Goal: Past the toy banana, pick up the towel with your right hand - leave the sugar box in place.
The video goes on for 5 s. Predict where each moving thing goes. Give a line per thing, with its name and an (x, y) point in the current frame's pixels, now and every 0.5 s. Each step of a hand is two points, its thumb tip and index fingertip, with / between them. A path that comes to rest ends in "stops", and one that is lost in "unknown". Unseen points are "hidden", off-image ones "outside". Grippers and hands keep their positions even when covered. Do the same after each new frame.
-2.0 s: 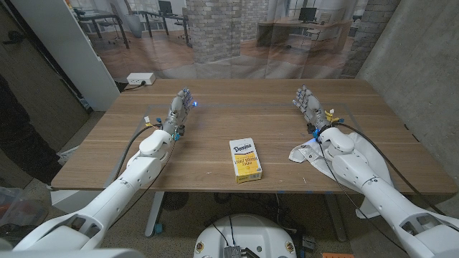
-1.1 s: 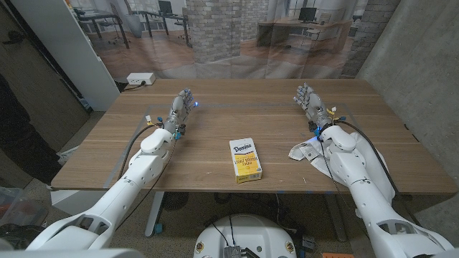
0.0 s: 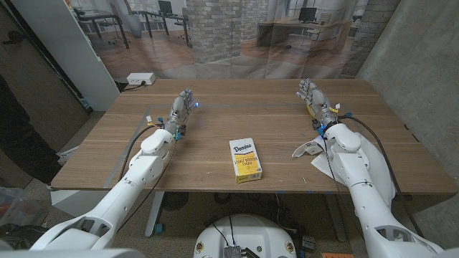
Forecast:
right hand: (313, 90)/(308, 79) (313, 88)/(309, 75) (315, 86)/(310, 72) (316, 84)/(310, 69) (318, 82)/(311, 67) (320, 79)/(313, 63) (321, 77)/(315, 60) (322, 75)/(317, 58) (323, 75)/(319, 57) (322, 73)/(322, 59) (322, 73)/(324, 62)

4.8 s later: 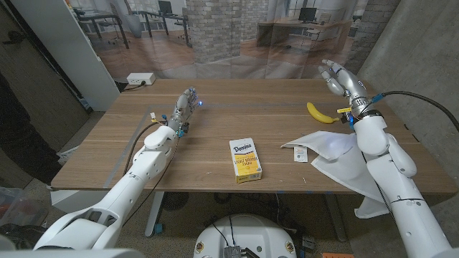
right hand: (321, 72)/(323, 61) (323, 74)/(326, 64) (324, 77)/(328, 68) (325, 80)/(330, 71) (326, 84)/(332, 75) (328, 90)/(334, 79) (329, 96)/(336, 83) (330, 101)/(339, 88) (331, 105)/(343, 92) (332, 110)/(346, 97) (333, 115)/(348, 103)

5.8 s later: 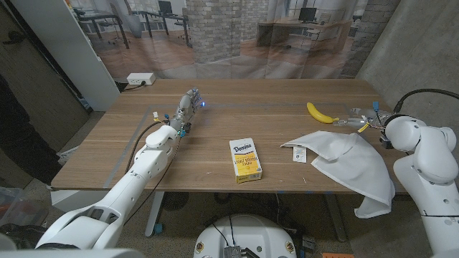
white towel: (350, 164) (350, 164) (350, 164) (350, 164) (350, 164) (350, 164) (351, 164) (354, 166) (357, 165) (358, 160) (356, 152)
right hand: (334, 123)/(351, 111) (336, 128)/(353, 117) (336, 133)/(354, 122) (335, 136)/(354, 127) (334, 139)/(354, 130) (336, 145)/(354, 134) (344, 151)/(354, 137) (351, 151)/(356, 139) (356, 145)/(356, 137) (355, 137)/(355, 128) (354, 127)/(354, 118)

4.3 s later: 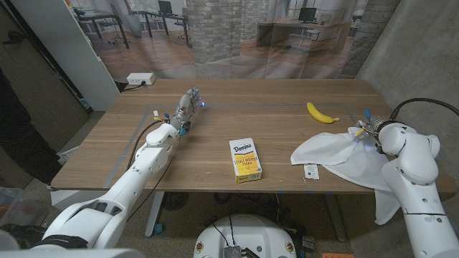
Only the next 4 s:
white towel: (359, 163) (356, 155) (354, 147) (351, 141) (349, 134) (348, 128) (347, 122) (346, 117) (346, 112)
right hand: (355, 140)/(355, 132) (354, 131)/(354, 122) (353, 122)/(354, 112) (355, 117)/(355, 107) (357, 111)/(357, 101) (358, 105)/(359, 95) (360, 100)/(360, 90) (362, 97)/(361, 86) (364, 94)/(364, 82)

